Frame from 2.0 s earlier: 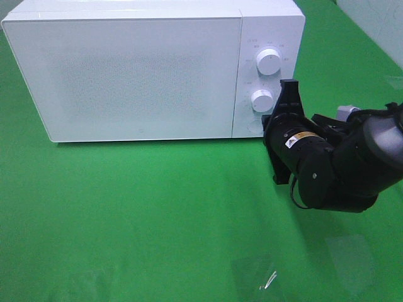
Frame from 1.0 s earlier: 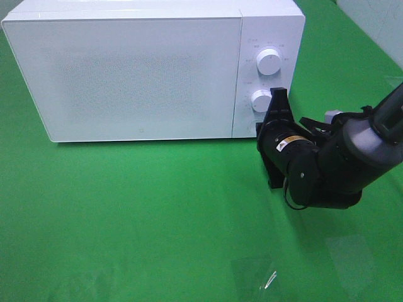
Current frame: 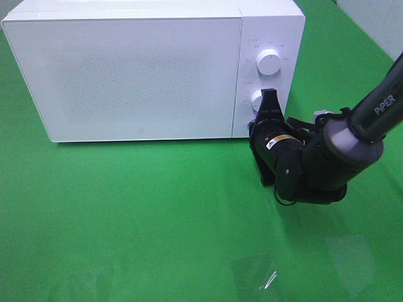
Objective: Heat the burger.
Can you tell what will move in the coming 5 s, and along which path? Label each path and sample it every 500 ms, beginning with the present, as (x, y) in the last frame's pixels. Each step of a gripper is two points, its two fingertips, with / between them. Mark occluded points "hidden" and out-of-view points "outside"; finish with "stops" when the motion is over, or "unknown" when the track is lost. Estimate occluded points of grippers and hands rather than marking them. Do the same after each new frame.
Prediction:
white microwave door: (131, 79) (130, 83) (129, 87) (116, 101) (84, 132) (75, 139) stops
right gripper: (254, 123)/(254, 128) (254, 123)/(254, 128) (255, 123)/(255, 128) (255, 123)/(255, 128) (255, 123)/(255, 128) (256, 122)/(256, 127) (262, 139)/(263, 144) (255, 141)/(259, 145) (256, 165)/(261, 167) (267, 161)/(274, 163) (276, 148)/(286, 155)

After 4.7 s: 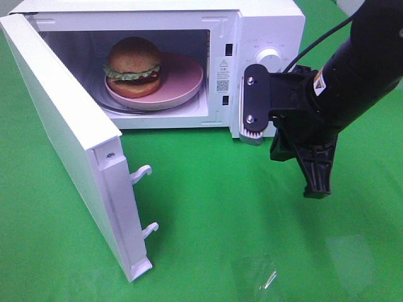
right gripper: (273, 155)/(281, 157) (279, 143)/(290, 153) (278, 132)/(277, 148) (259, 119)/(251, 139) (231, 106)/(225, 126) (209, 103)/(205, 126) (197, 100)/(193, 123) (185, 100)/(180, 123) (178, 99)/(174, 122) (175, 98)/(170, 122) (172, 99)/(168, 124)

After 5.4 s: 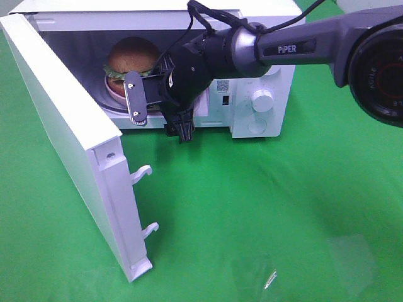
burger: (133, 67) (133, 67) (135, 66) (132, 72) (131, 76) (131, 79) (128, 77) (128, 81) (137, 88) (156, 93) (178, 99)
pink plate: (154, 81) (154, 81) (156, 81) (154, 86) (153, 88) (153, 91) (151, 90) (152, 93) (163, 100) (184, 108) (207, 117)
right gripper: (170, 101)/(166, 127) (167, 101)/(164, 121) (166, 102)/(166, 108) (167, 107)/(167, 113) (172, 109)/(171, 115) (176, 110)/(175, 117) (179, 110)/(178, 116) (187, 114)/(186, 120) (204, 121)/(203, 127) (228, 129)/(228, 136) (256, 139)/(255, 147)

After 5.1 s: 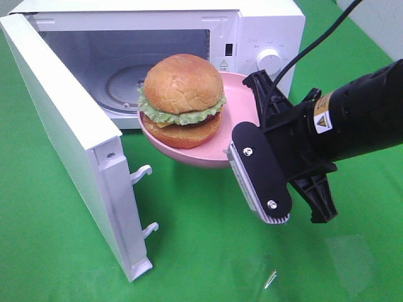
burger: (183, 101) (210, 104) (263, 85) (319, 78) (353, 77) hidden hidden hidden hidden hidden hidden
pink plate: (212, 119) (242, 126) (296, 113) (347, 107) (378, 104) hidden hidden hidden hidden hidden hidden
right gripper: (261, 142)/(261, 149) (297, 150)/(296, 159) (354, 137)/(353, 146) outside outside outside outside outside outside outside outside

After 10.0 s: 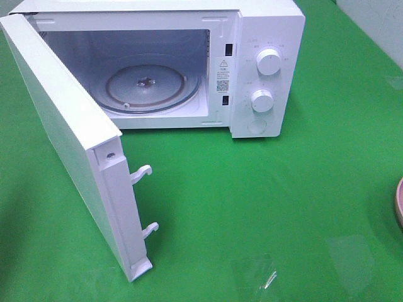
white microwave door: (74, 140) (74, 140) (74, 140) (74, 140) (86, 133) (115, 105) (128, 90) (130, 84) (130, 81) stops
left gripper: outside outside outside (13, 86)/(16, 116) (40, 83)/(43, 114) (86, 83)/(92, 113) (122, 76)/(131, 103) (150, 65)/(163, 89) (184, 63)/(197, 87) (211, 63)/(225, 89) (220, 60)/(234, 85)

